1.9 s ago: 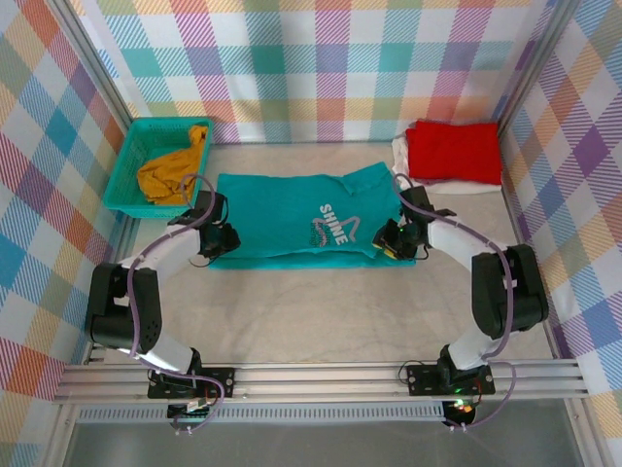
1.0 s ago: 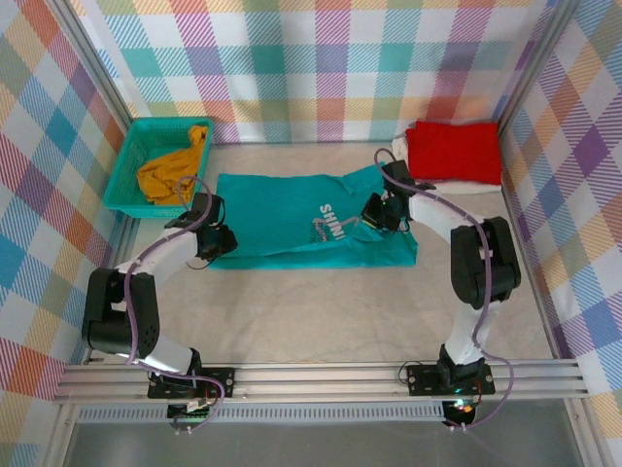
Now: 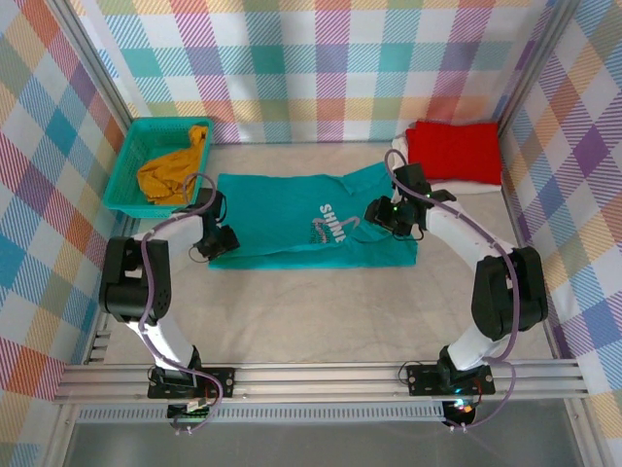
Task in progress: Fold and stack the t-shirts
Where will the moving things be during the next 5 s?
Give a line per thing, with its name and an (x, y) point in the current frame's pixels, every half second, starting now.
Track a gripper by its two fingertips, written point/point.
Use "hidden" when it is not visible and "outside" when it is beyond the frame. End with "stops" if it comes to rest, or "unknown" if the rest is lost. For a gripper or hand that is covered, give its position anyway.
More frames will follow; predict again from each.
robot's left gripper: (220, 253)/(232, 247) (222, 228)/(222, 228) (212, 253)/(224, 247) (221, 244)/(221, 244) (219, 240)/(219, 239) (218, 233)/(219, 232) (216, 245)/(224, 240) (211, 249)/(222, 242) (212, 251)/(222, 245) (216, 247)/(217, 247) (215, 236)/(216, 236)

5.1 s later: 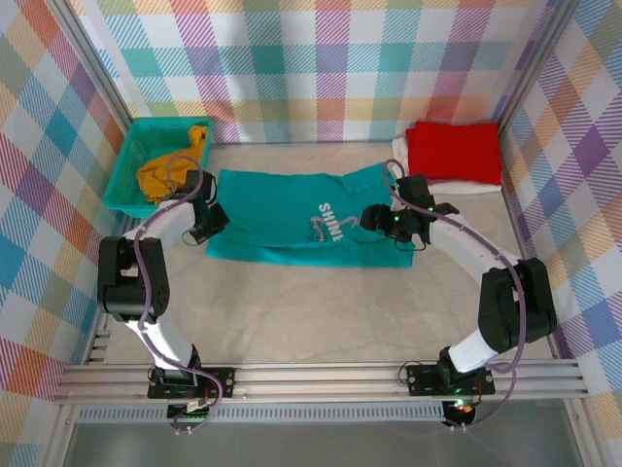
teal t-shirt: (312, 218) (311, 217) (311, 217) (311, 217) (311, 217) (312, 229) (312, 238) stops
robot's left gripper: (216, 229)/(216, 229) (218, 223)/(221, 222) (218, 213)/(218, 213) (211, 218)/(219, 213) (219, 245)/(225, 241) (223, 262)/(223, 262) (211, 282)/(218, 277) (224, 262)/(234, 256) (228, 263)/(237, 258) (225, 250)/(235, 244) (215, 246)/(229, 240)
robot's right gripper: (364, 222)/(384, 229) (364, 220)/(385, 227) (364, 220)/(386, 227) (365, 220)/(385, 227) (367, 236)/(372, 238) (379, 254)/(384, 258) (389, 260)/(398, 267) (372, 247)/(387, 256) (374, 241)/(374, 241) (361, 209)/(371, 214) (383, 216)/(399, 224)

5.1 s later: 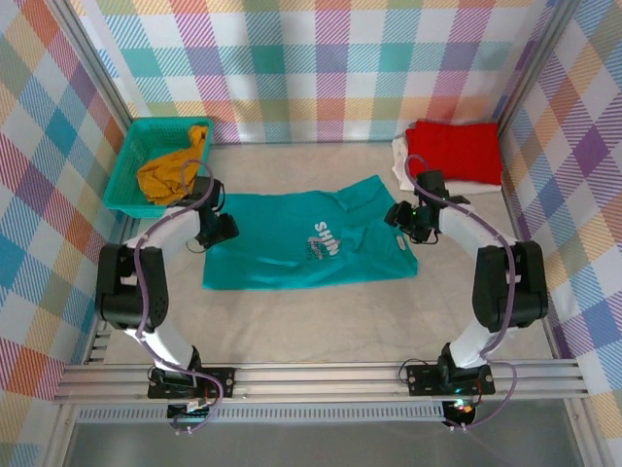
teal t-shirt: (311, 236) (311, 236) (311, 236) (311, 236) (311, 237) (312, 238) (310, 236) (308, 235) (308, 235) (310, 239) (327, 247)
robot's left gripper: (217, 239)/(232, 234) (262, 235)/(277, 238) (289, 252)/(299, 262) (292, 255)/(301, 266) (293, 256)/(298, 263) (294, 260)/(295, 261) (289, 253)/(290, 253) (286, 247)/(293, 254) (235, 242)/(246, 241) (202, 272)/(208, 266) (235, 272)/(244, 265)
robot's right gripper: (388, 221)/(403, 230) (383, 226)/(398, 235) (383, 229)/(399, 238) (382, 227)/(399, 237) (382, 227)/(398, 237) (382, 226)/(399, 236) (382, 226)/(399, 236) (382, 226)/(399, 237) (380, 236)/(386, 239) (388, 248)/(391, 250) (405, 268)/(408, 271)

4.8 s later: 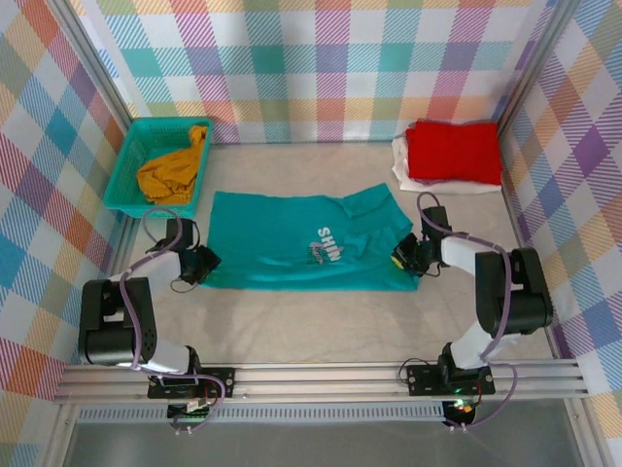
teal t-shirt: (312, 241) (333, 251) stops
robot's left gripper: (210, 273)/(217, 265) (223, 288)/(232, 281) (215, 196)/(233, 187) (228, 209)/(248, 202) (240, 207)/(242, 206) (239, 208)/(239, 208) (236, 203)/(236, 203) (230, 200)/(230, 200) (229, 198)/(240, 197) (238, 204)/(251, 203) (231, 204)/(248, 201)
robot's right gripper: (395, 258)/(396, 260) (416, 246)/(426, 256) (387, 197)/(400, 208) (383, 195)/(398, 207) (380, 207)/(395, 220) (379, 212)/(390, 223) (384, 213)/(384, 214) (391, 211)/(397, 217) (403, 200)/(411, 208) (400, 205)/(405, 210) (400, 204)/(401, 204)

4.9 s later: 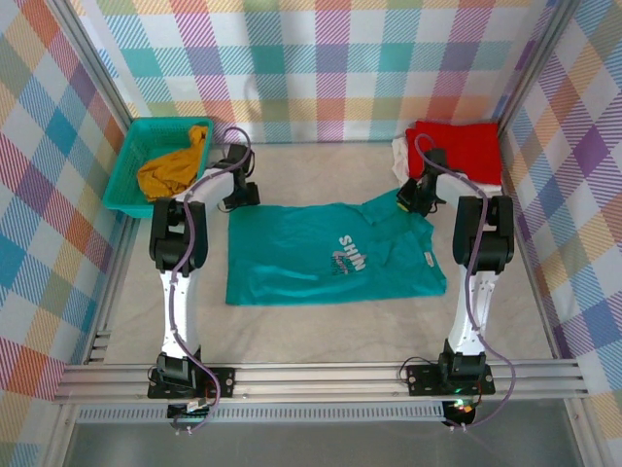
teal t-shirt: (334, 251) (334, 251) (334, 251) (334, 251) (333, 253) (332, 256) (331, 259) (331, 263) (330, 267) (328, 264) (316, 253)
robot's left gripper: (236, 203)/(251, 201) (222, 201)/(239, 196) (236, 206)/(236, 206) (226, 208)/(237, 205) (234, 205)/(234, 205) (227, 206)/(227, 206) (220, 222)/(220, 222) (208, 239)/(216, 238) (210, 227)/(224, 225) (237, 248)/(247, 247) (242, 288)/(250, 285)
robot's right gripper: (400, 204)/(400, 205) (404, 196)/(404, 197) (404, 193)/(404, 193) (405, 189)/(406, 189) (406, 185)/(407, 186) (407, 194)/(407, 194) (415, 209)/(415, 210) (413, 239)/(415, 242) (398, 225)/(405, 231) (382, 239)/(388, 243) (342, 201)/(348, 203)

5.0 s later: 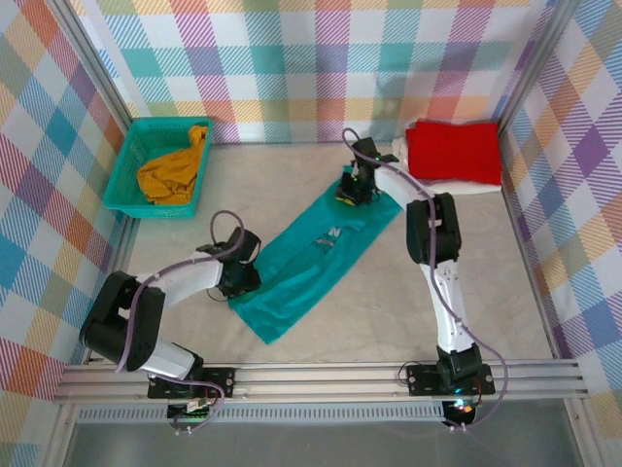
teal t-shirt: (315, 252) (312, 258) (312, 259) (314, 242) (315, 230) stops
robot's left gripper: (244, 290)/(252, 287) (274, 273)/(280, 272) (294, 236)/(298, 235) (278, 208)/(287, 206) (257, 237)/(267, 235) (261, 246)/(269, 244) (259, 249)/(268, 246) (263, 306)/(278, 302) (269, 300)/(280, 297) (278, 298)/(278, 298) (277, 298)/(277, 298)
robot's right gripper: (338, 198)/(344, 200) (336, 179)/(345, 183) (357, 213)/(358, 213) (337, 170)/(341, 172) (344, 180)/(347, 181) (347, 219)/(348, 219) (343, 213)/(348, 214) (347, 278)/(358, 282) (346, 279)/(357, 284) (343, 299)/(354, 304) (337, 304)/(346, 308)

